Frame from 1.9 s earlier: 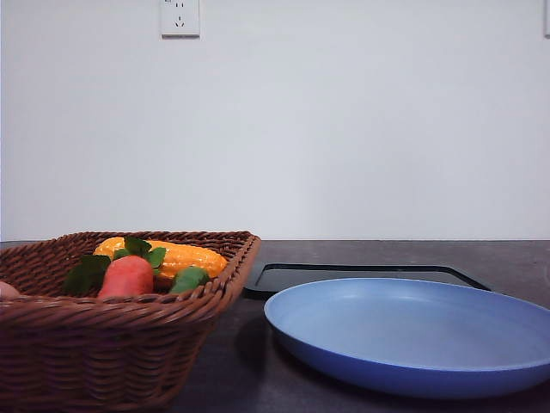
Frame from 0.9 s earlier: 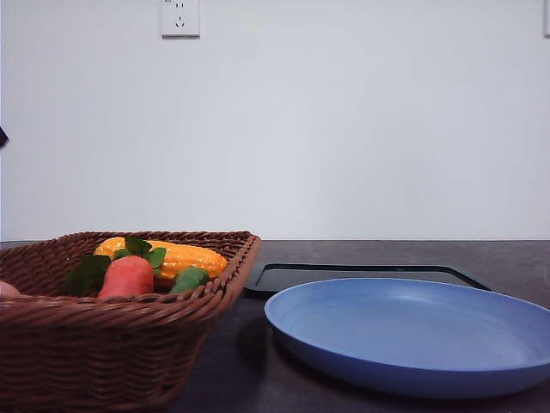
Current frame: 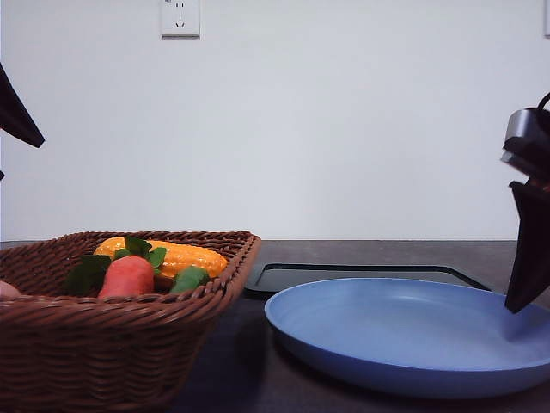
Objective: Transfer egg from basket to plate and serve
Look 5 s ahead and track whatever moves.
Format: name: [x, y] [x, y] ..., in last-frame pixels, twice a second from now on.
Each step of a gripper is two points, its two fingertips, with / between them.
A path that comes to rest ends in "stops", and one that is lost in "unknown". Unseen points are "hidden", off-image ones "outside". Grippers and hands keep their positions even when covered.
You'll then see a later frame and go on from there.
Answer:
blue plate: [418, 337] [413, 337] [433, 294] [445, 262] [449, 244] [449, 244] [449, 244] [443, 239] [425, 226] [405, 222] [397, 234]
brown egg: [0, 303] [0, 303] [0, 303] [0, 303] [0, 303] hidden hidden hidden hidden [299, 101] [324, 196]
robot's left gripper: [13, 171]/[41, 147] [13, 172]/[41, 148] [16, 166]/[46, 133] outside/[16, 130] outside/[14, 253] outside/[24, 322] outside/[2, 337] outside/[12, 314] [172, 116]/[190, 110] [314, 95]/[334, 85] [331, 203]/[355, 199]
robot's right gripper: [507, 301]/[534, 316] [510, 322]/[510, 322] [519, 285]/[519, 285] [540, 211]/[540, 211] [541, 209]/[541, 209] [541, 209]/[541, 209] [541, 209]/[541, 209] [540, 208]/[540, 208] [524, 200]/[524, 200] [511, 204]/[511, 204] [507, 208]/[507, 208]

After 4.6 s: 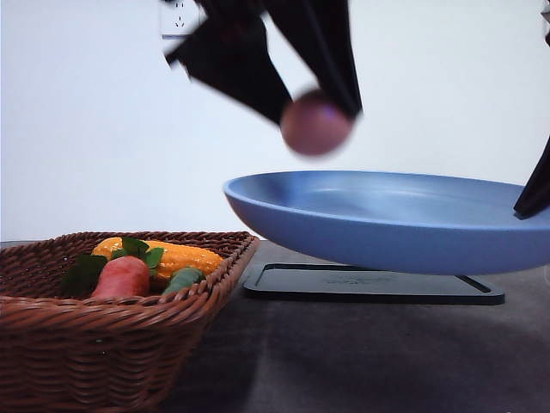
blue plate: [400, 223] [397, 235] [393, 238] [377, 239] [370, 261] [368, 269] stops
brown egg: [317, 122] [325, 197] [330, 204] [336, 222] [336, 252] [331, 261] stops
robot's left gripper: [326, 134]/[347, 127] [327, 204]/[362, 199] [294, 165]/[339, 153] outside outside outside outside [16, 16]/[16, 16] outside outside outside
robot's right gripper: [507, 205]/[507, 205] [508, 208]/[508, 208] [508, 234]/[508, 234] [458, 231]/[458, 231] [434, 261]/[434, 261] [423, 257]/[438, 269] [468, 177]/[468, 177] [471, 72]/[471, 72] [505, 98]/[505, 98] [502, 93]/[502, 93] [502, 92]/[502, 92]

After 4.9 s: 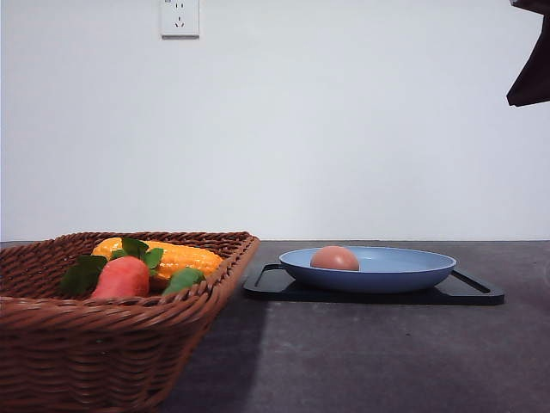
robot's right gripper: [502, 92]/[502, 92] [502, 92]/[502, 92] [500, 85]/[500, 85] [500, 84]/[500, 84] [500, 84]/[500, 84] outside outside outside stops

